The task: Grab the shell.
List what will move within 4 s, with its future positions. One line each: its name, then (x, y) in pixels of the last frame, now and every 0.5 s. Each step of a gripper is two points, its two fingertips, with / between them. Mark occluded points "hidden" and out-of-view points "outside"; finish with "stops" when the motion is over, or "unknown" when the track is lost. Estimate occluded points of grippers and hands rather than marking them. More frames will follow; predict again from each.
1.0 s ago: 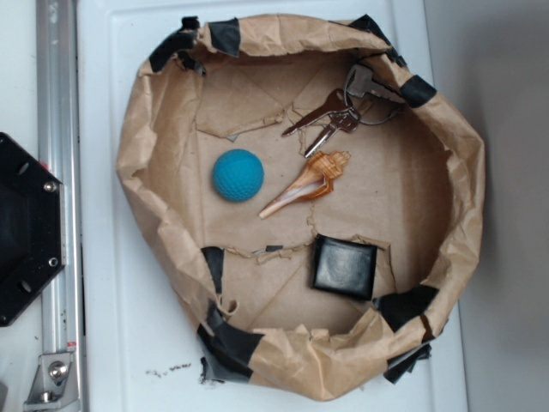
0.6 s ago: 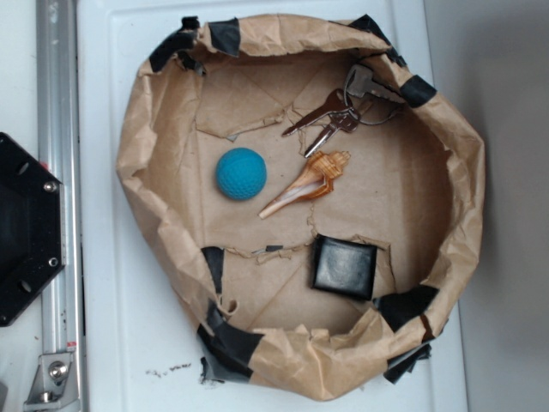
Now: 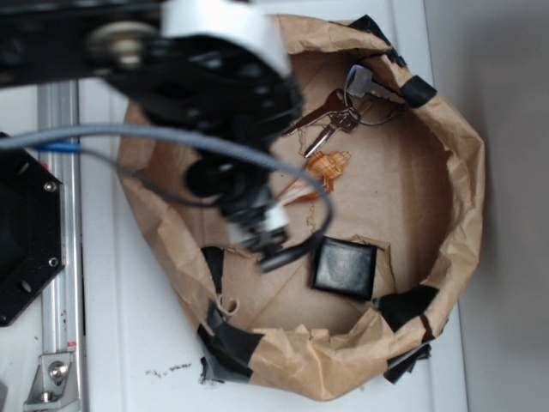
orange spiral seashell: (311, 181) (311, 185) (318, 183) (296, 202) (292, 206) (292, 206) (270, 201) (258, 194) (256, 185)
blue golf ball: hidden (240, 174) (238, 185) (238, 175) (237, 176) (240, 177) (216, 166) (221, 167) (249, 179)
small black box: (344, 267) (344, 267) (346, 267) (333, 274) (330, 275) (330, 274) (336, 268) (339, 265) (339, 264)
black robot gripper: (210, 129)/(238, 194) (305, 139)/(344, 190) (350, 142)/(386, 175) (320, 161)/(352, 212) (300, 165)/(328, 219) (284, 166)/(311, 223) (285, 167)/(304, 207) (286, 163)/(301, 195) (285, 157)/(300, 189)

